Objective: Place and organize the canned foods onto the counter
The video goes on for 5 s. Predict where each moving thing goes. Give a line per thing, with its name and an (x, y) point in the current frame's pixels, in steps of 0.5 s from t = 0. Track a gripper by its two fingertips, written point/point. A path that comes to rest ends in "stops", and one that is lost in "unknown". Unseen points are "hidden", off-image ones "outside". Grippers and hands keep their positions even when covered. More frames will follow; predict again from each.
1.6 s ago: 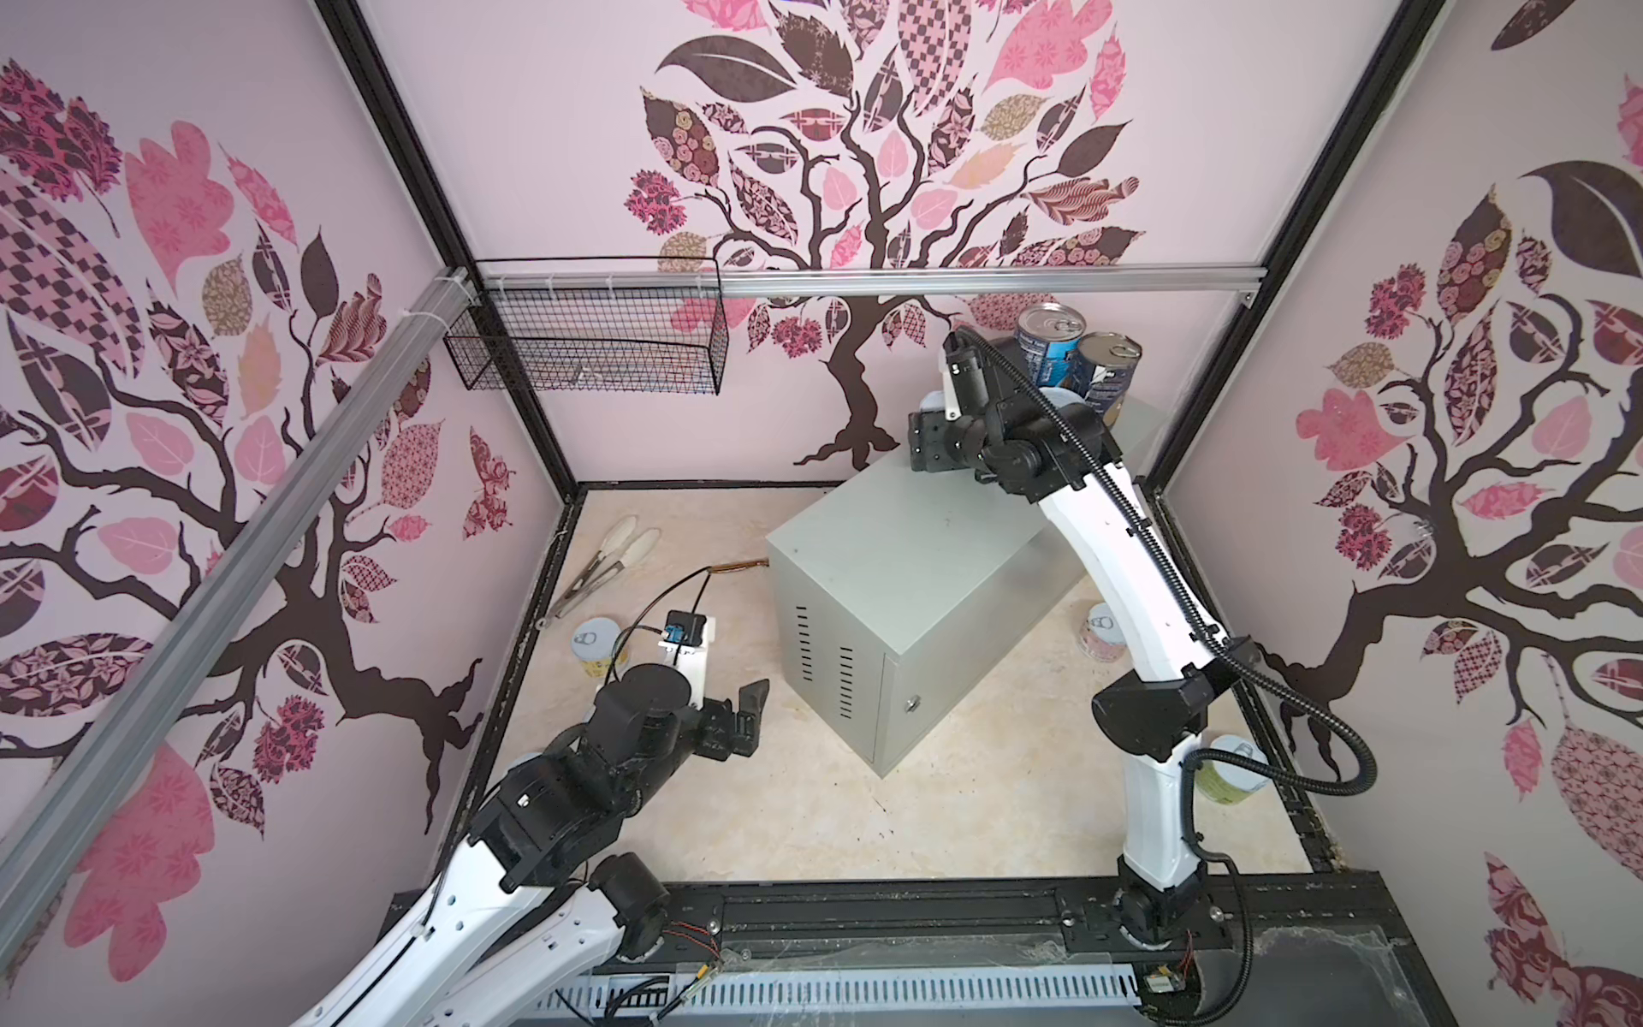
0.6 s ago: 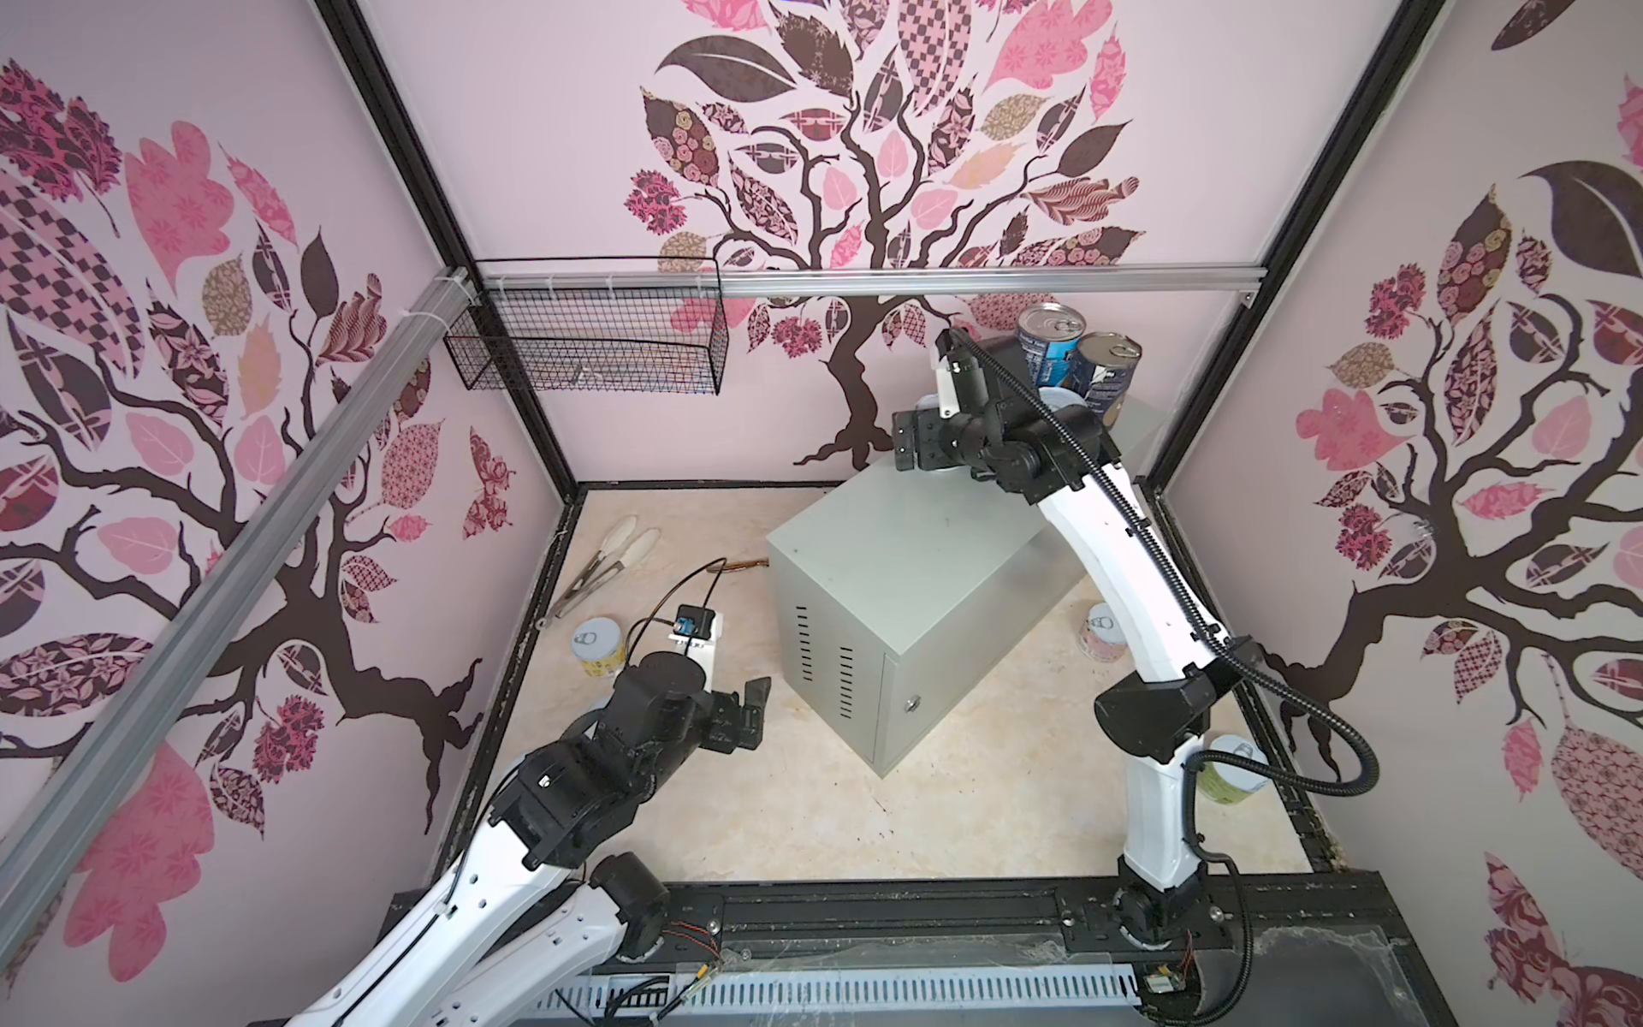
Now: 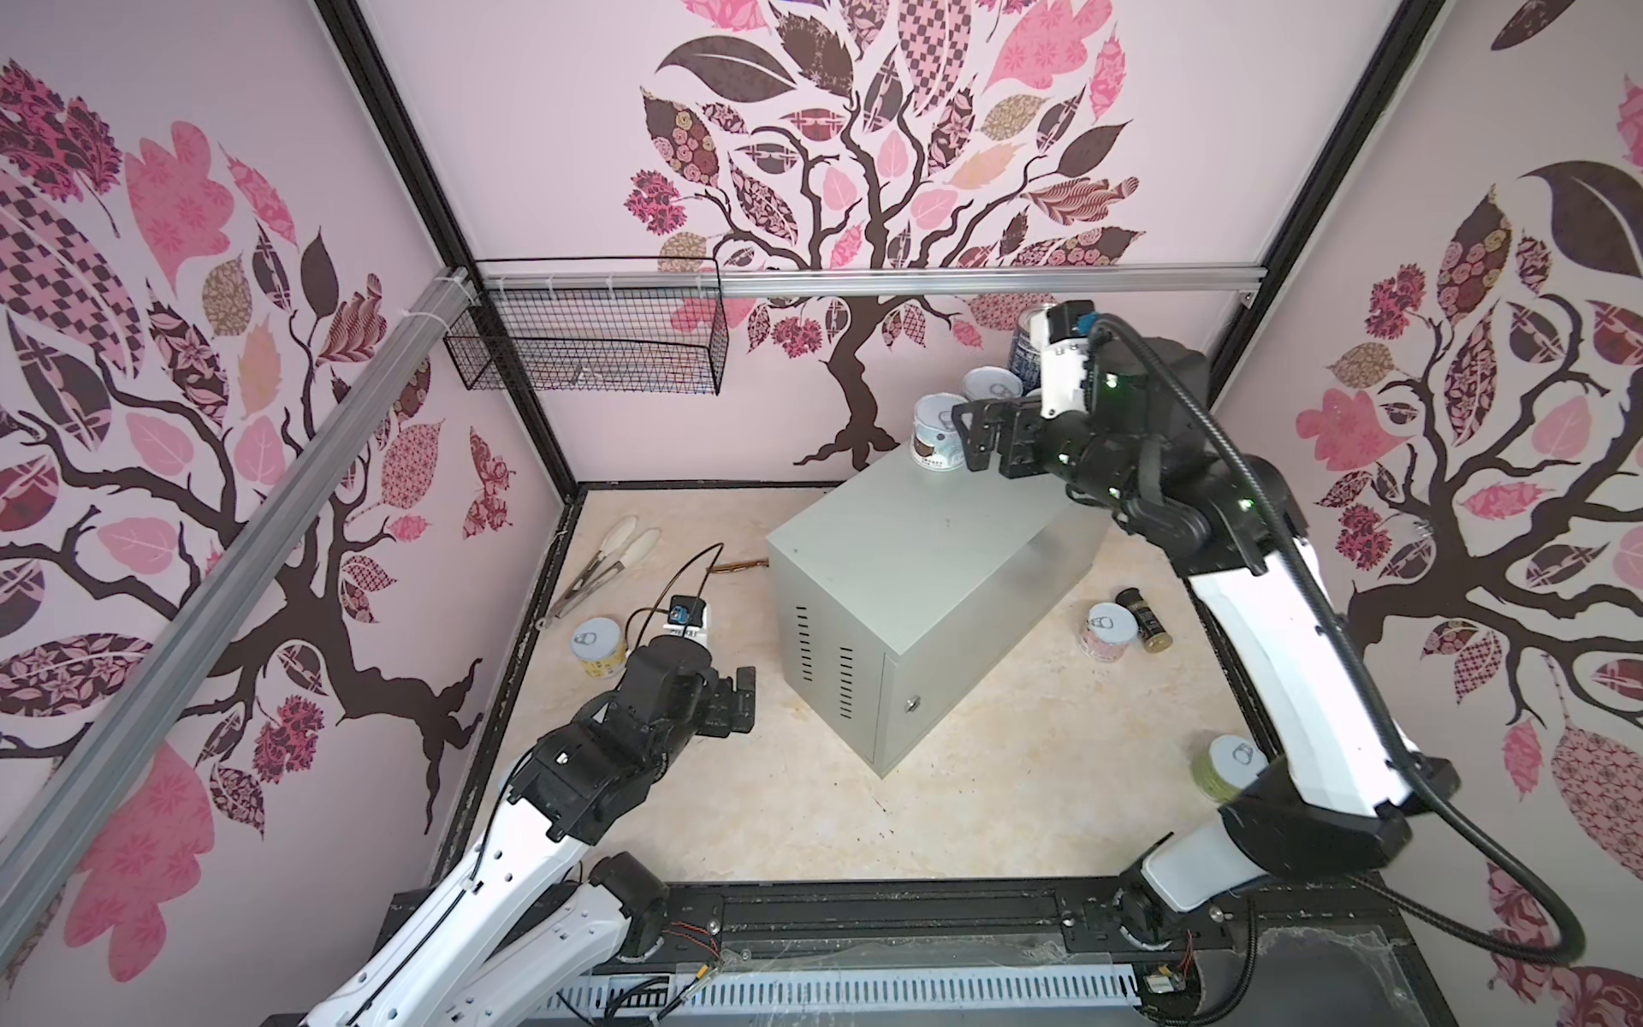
yellow can: (598, 647) hidden hidden hidden (598, 647) (598, 647) (598, 647) (600, 645) (611, 635) (626, 621) (656, 597)
robot's left gripper: (681, 664)/(753, 673) (650, 644)/(726, 640) (599, 655)/(670, 627) (557, 663)/(616, 619) (568, 646)/(621, 607) (564, 652)/(613, 615) (570, 663)/(616, 626) (577, 663)/(619, 629) (585, 656)/(619, 629) (597, 638)/(635, 614) (630, 596)/(673, 578)
robot's right gripper: (956, 411)/(1033, 402) (1036, 530)/(1108, 521) (1034, 673)/(1093, 675) (1002, 710)/(1052, 724) (980, 700)/(1028, 716) (965, 699)/(1012, 715) (963, 697)/(1010, 713) (963, 697)/(1010, 713) (963, 697)/(1010, 713) (966, 699)/(1014, 713) (974, 696)/(1023, 709)

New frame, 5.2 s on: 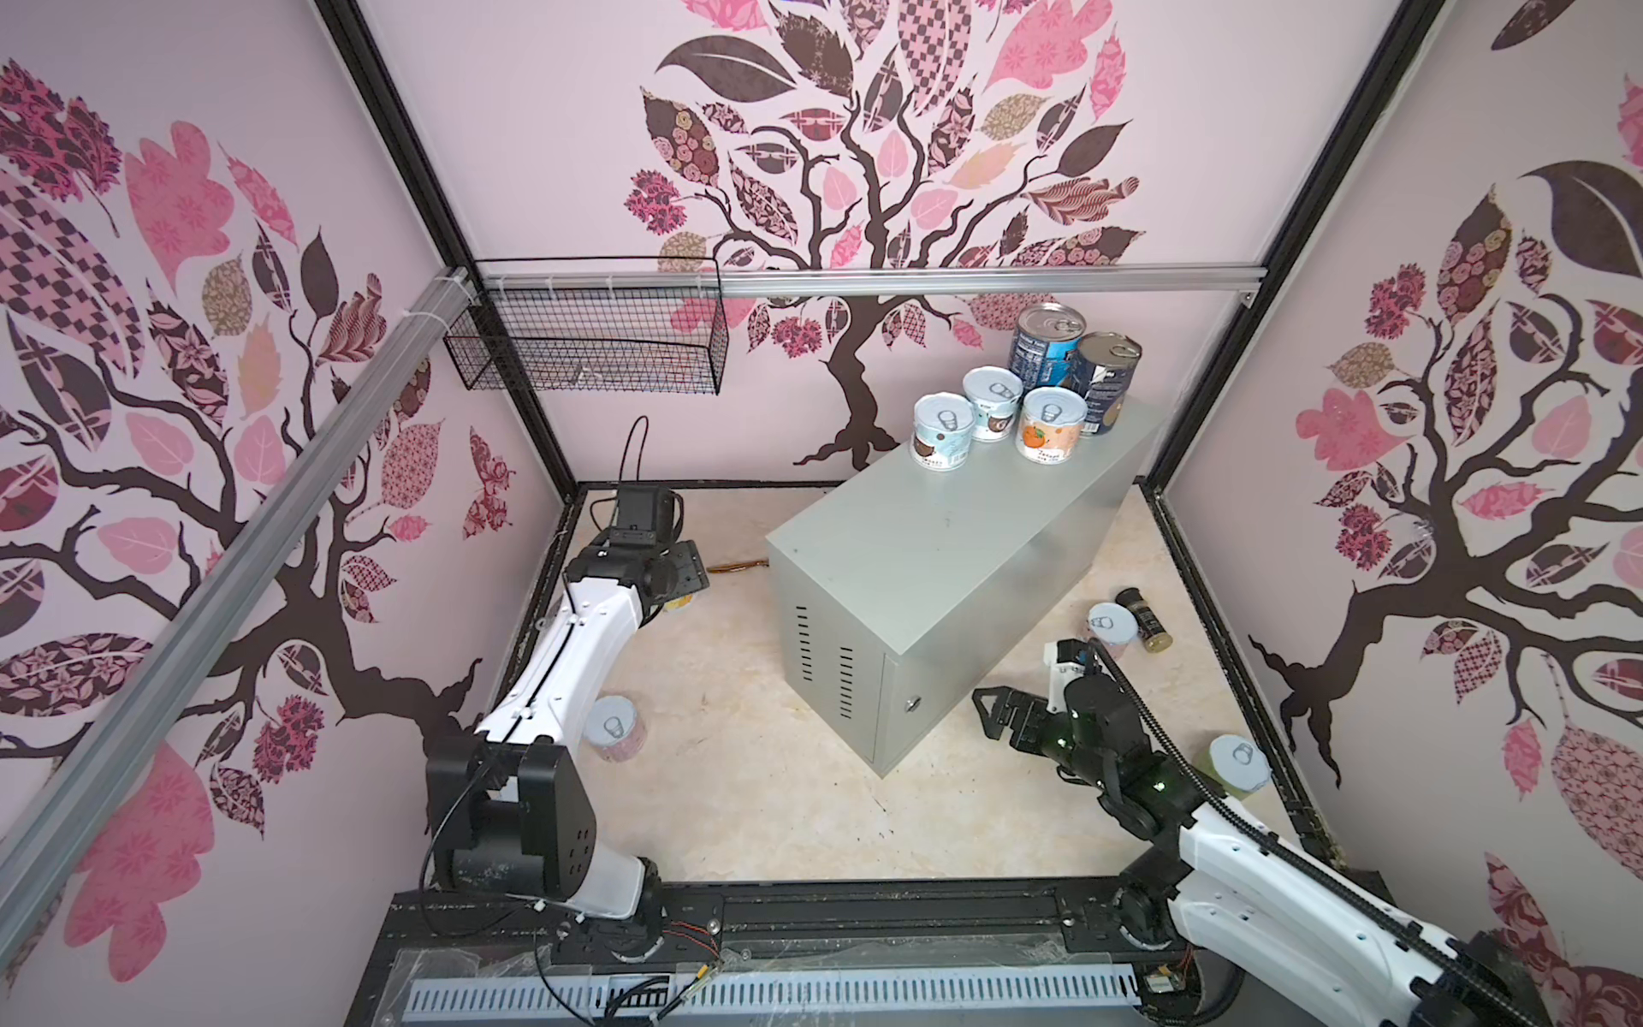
yellow can: (670, 585) (707, 576) (731, 571) (776, 567) (862, 550) (909, 534) (923, 529) (912, 524) (917, 521) (934, 514) (968, 487)
robot's left gripper: (643, 583)/(690, 567) (685, 557)/(737, 554) (726, 564)/(783, 580) (747, 548)/(804, 574) (845, 531)/(896, 563) (883, 510)/(938, 545) (886, 495)/(953, 538) (867, 489)/(933, 530) (885, 502)/(939, 537) (900, 496)/(945, 524) (930, 470)/(975, 494)

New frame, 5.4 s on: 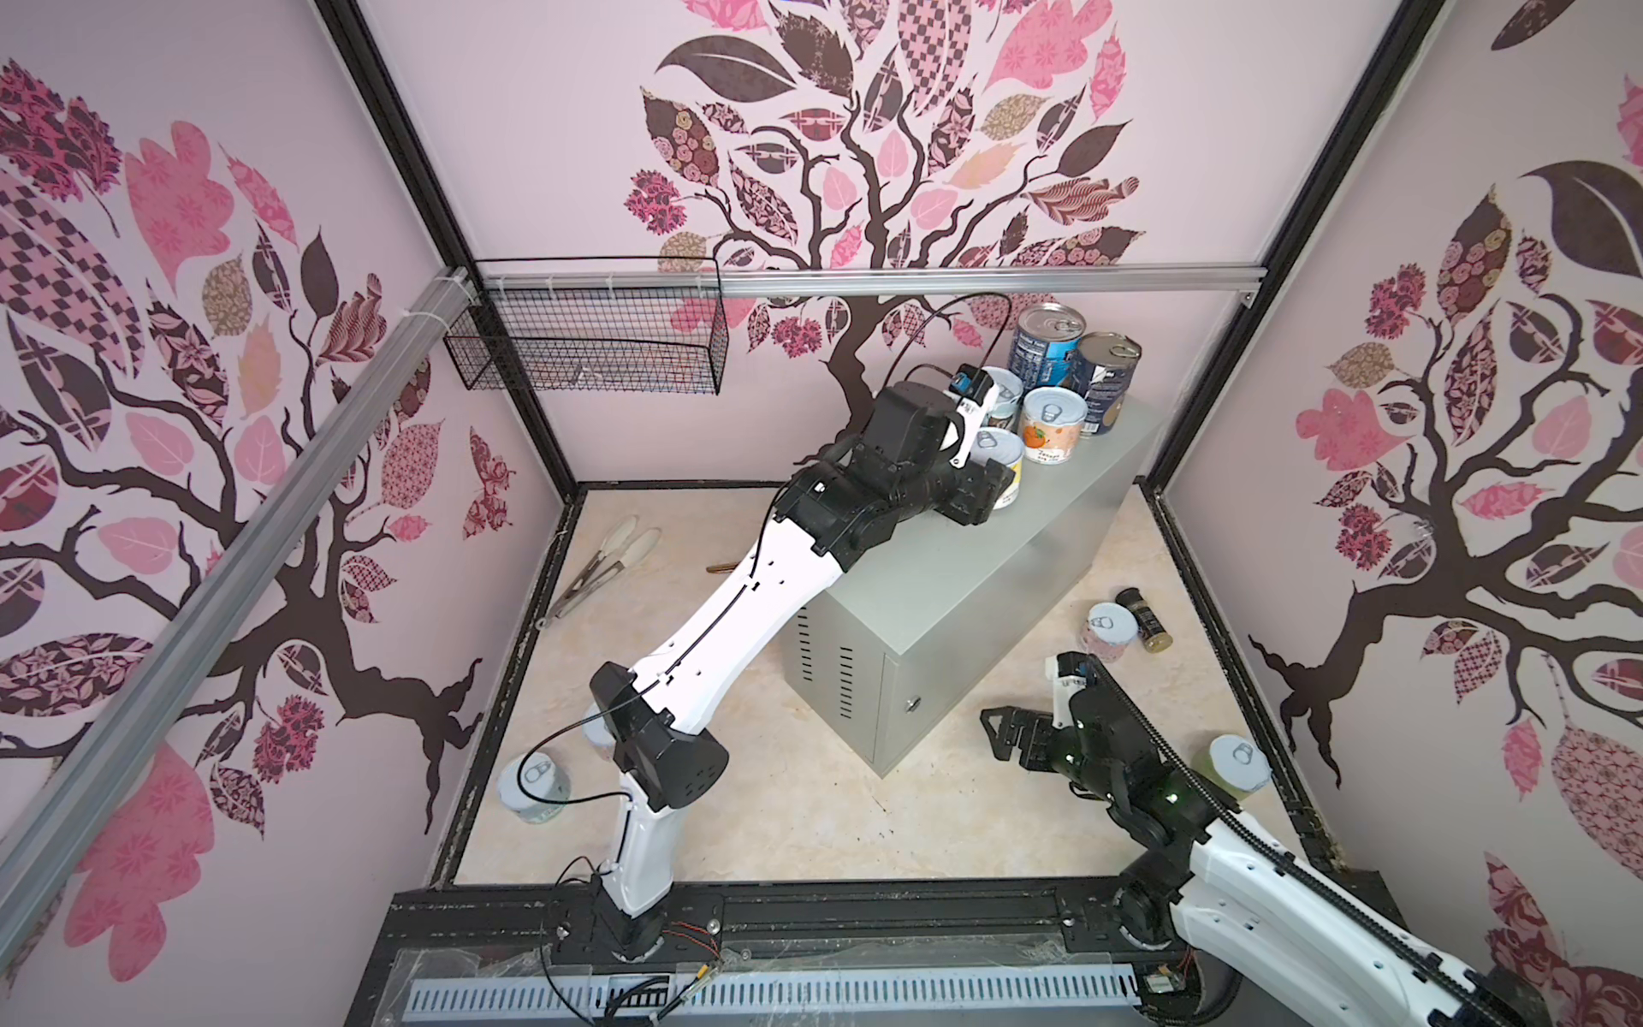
robot's left gripper: (956, 451)/(1002, 472) (966, 444)/(1011, 464) (966, 454)/(1025, 483) (958, 452)/(1024, 485) (863, 415)/(947, 451) (746, 527)/(824, 551) (728, 613)/(800, 624) (714, 639)/(785, 642) stops
robot's right gripper: (983, 715)/(1036, 721) (982, 718)/(1035, 723) (981, 719)/(1035, 724) (982, 702)/(1035, 708) (988, 683)/(1044, 691) (997, 664)/(1056, 674) (1006, 661)/(1071, 674) (1024, 636)/(1089, 655) (1049, 620)/(1113, 646) (1076, 628)/(1131, 665) (1088, 604)/(1139, 643)

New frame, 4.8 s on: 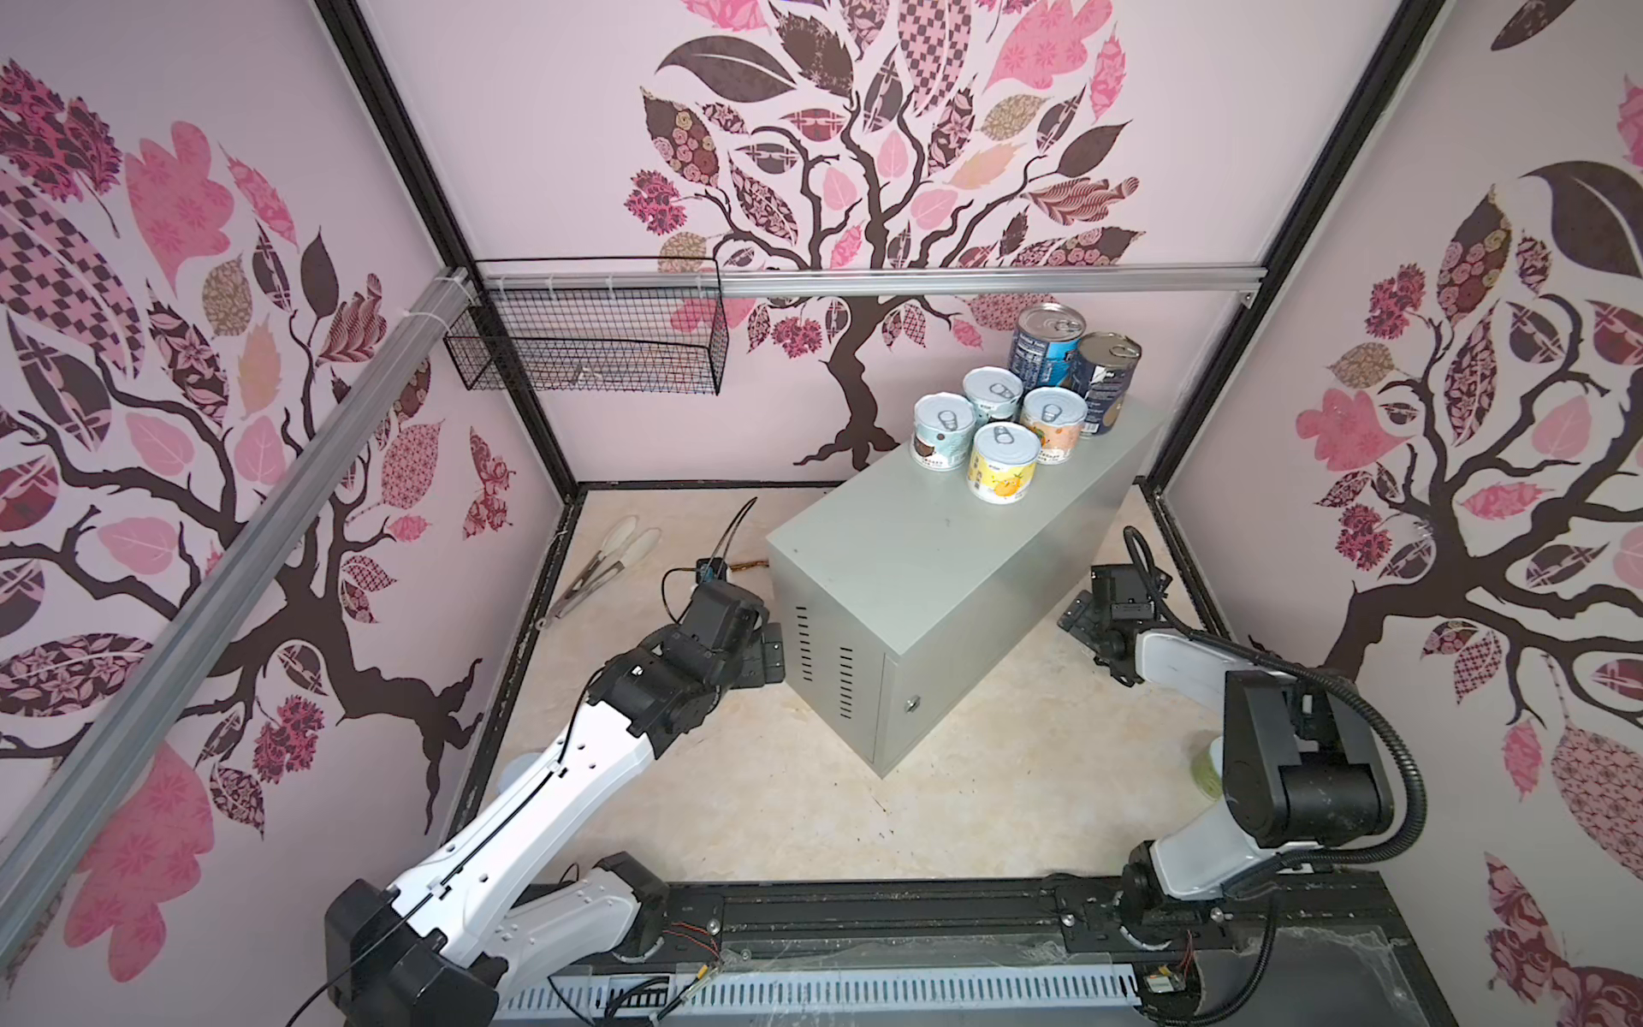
pink can: hidden (1103, 632) (1100, 632) (1093, 636) (1072, 662) (1044, 699) (1026, 712) hidden hidden hidden (1060, 691)
robot's left gripper: (703, 644)/(773, 640) (703, 644)/(773, 640) (702, 644)/(772, 639) (701, 643)/(771, 638) (695, 641)/(765, 635) (692, 640)/(763, 635) (689, 638)/(761, 633) (689, 638)/(761, 633) (688, 638)/(760, 633) (686, 637)/(758, 632) (671, 636)/(746, 632)
robot's right gripper: (1082, 613)/(1135, 651) (1087, 594)/(1136, 633) (1082, 596)/(1130, 631) (1084, 605)/(1122, 631) (1049, 637)/(1090, 658) (1018, 676)/(1062, 690) (997, 696)/(1050, 710) (991, 709)/(1051, 724) (999, 708)/(1045, 720) (1006, 710)/(1053, 722) (1019, 694)/(1067, 705)

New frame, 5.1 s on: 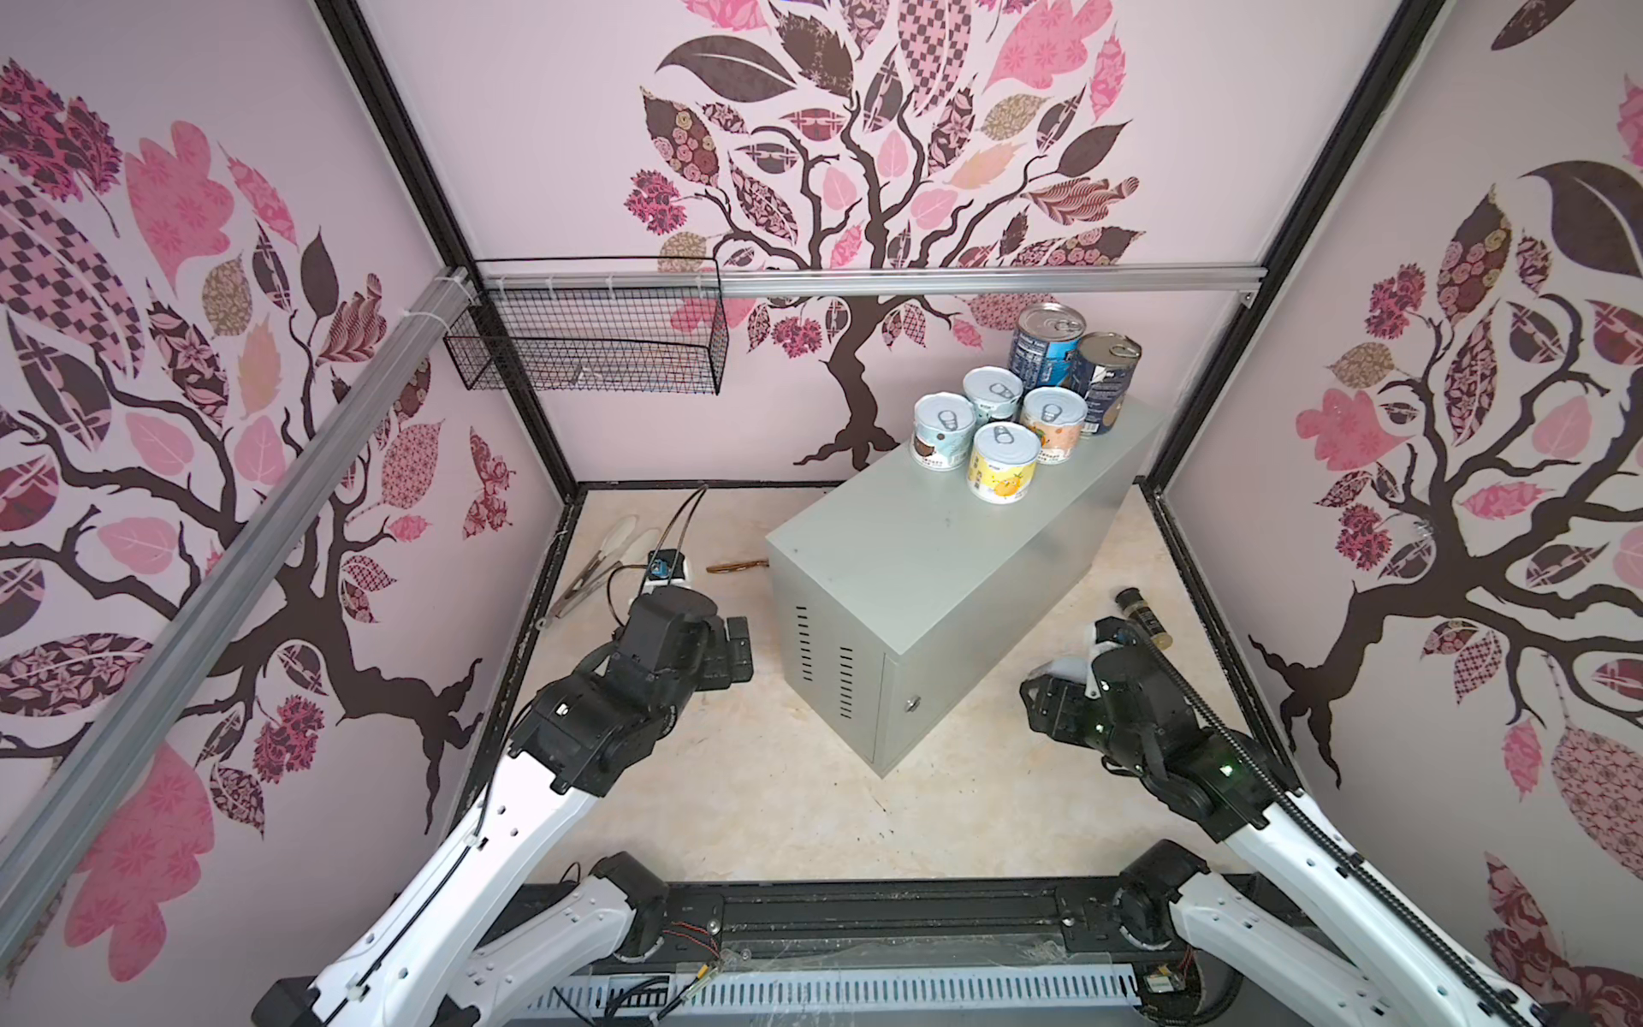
pink can: (1060, 691) (1099, 637) (1082, 557) (985, 515) (901, 493) (875, 484) (888, 467) stops
robot's left gripper: (665, 631)/(741, 626) (629, 610)/(713, 607) (648, 611)/(730, 614) (662, 624)/(741, 634) (683, 651)/(756, 662) (694, 661)/(764, 675) (694, 662)/(763, 677) (693, 662)/(763, 677) (683, 624)/(756, 639) (757, 548)/(801, 558) (828, 498)/(864, 507)
robot's right gripper: (1023, 688)/(1071, 698) (1052, 640)/(1105, 644) (1039, 567)/(1095, 565) (969, 518)/(1026, 506) (861, 524)/(916, 503) (844, 499)/(899, 480) (856, 482)/(918, 464) (850, 480)/(922, 459) (872, 460)/(949, 440) (969, 502)/(1047, 486) (1016, 561)/(1092, 553)

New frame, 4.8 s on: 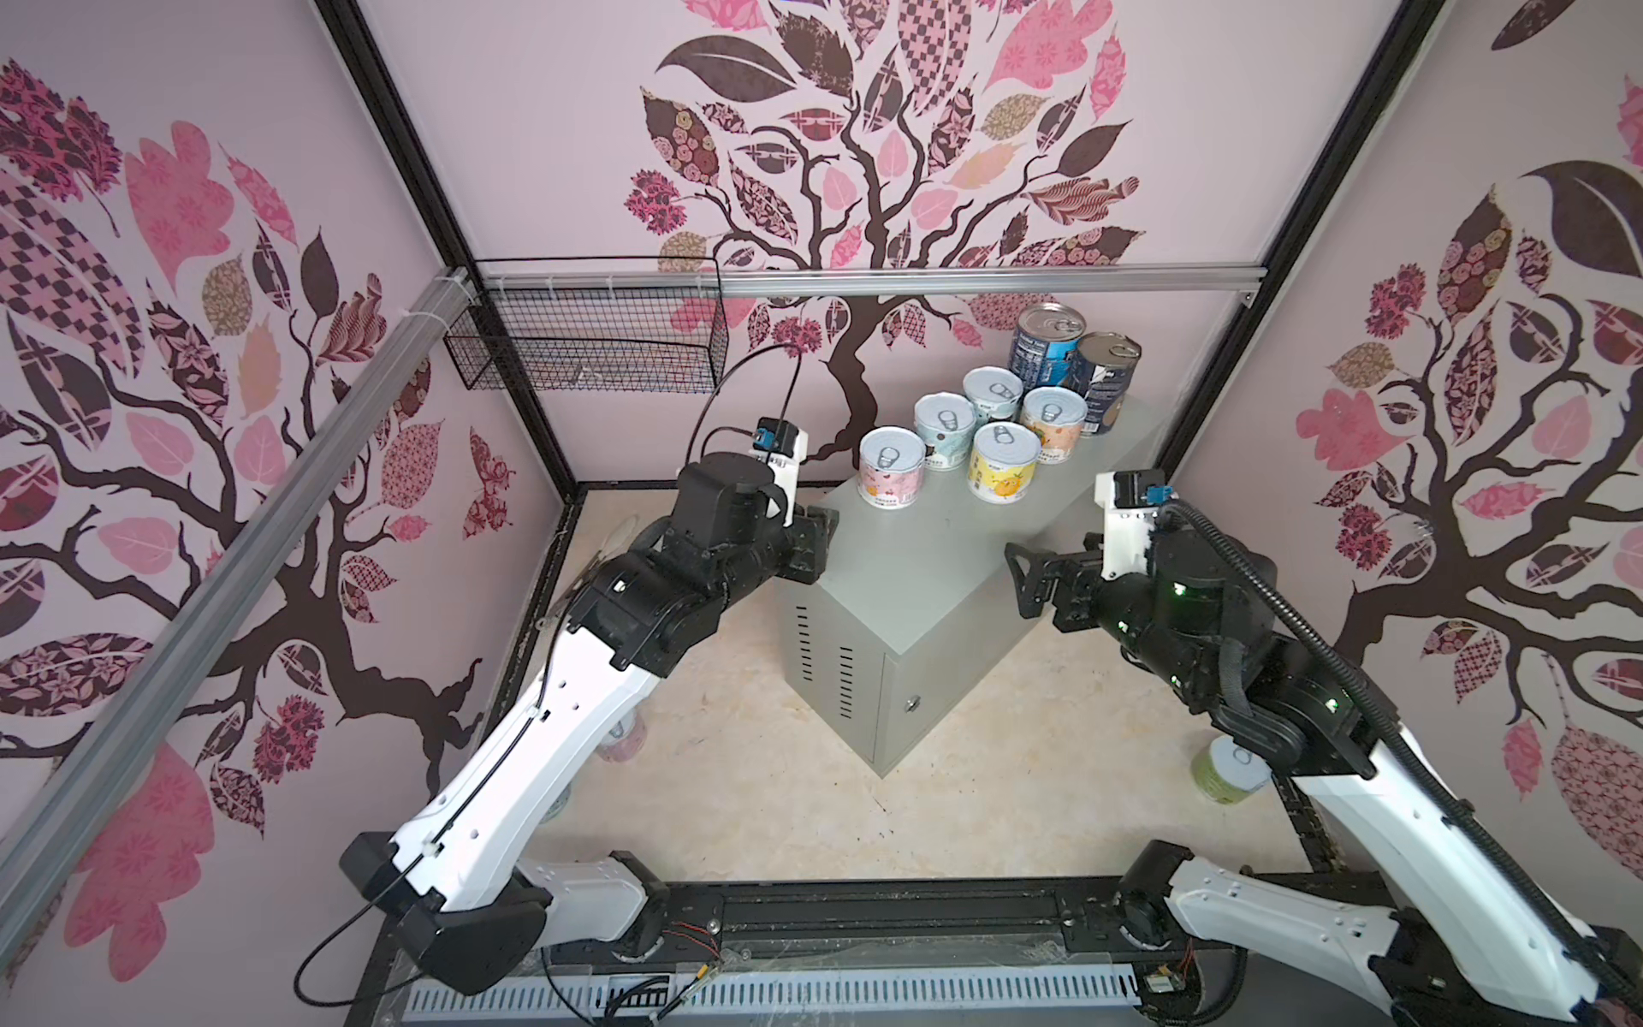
robot's left gripper: (798, 508)/(836, 517) (840, 500)/(875, 510) (856, 490)/(891, 499) (867, 482)/(903, 491) (798, 474)/(861, 489) (723, 577)/(794, 585) (701, 655)/(770, 651) (717, 678)/(786, 680) stops
robot's right gripper: (1007, 547)/(1084, 538) (1019, 576)/(1095, 567) (1020, 581)/(1095, 571) (1027, 584)/(1103, 575) (1036, 605)/(1112, 603) (1052, 638)/(1130, 653) (1119, 668)/(1182, 716) (1144, 676)/(1204, 730) (1192, 687)/(1242, 752) (1208, 713)/(1251, 781) (1223, 714)/(1263, 783)

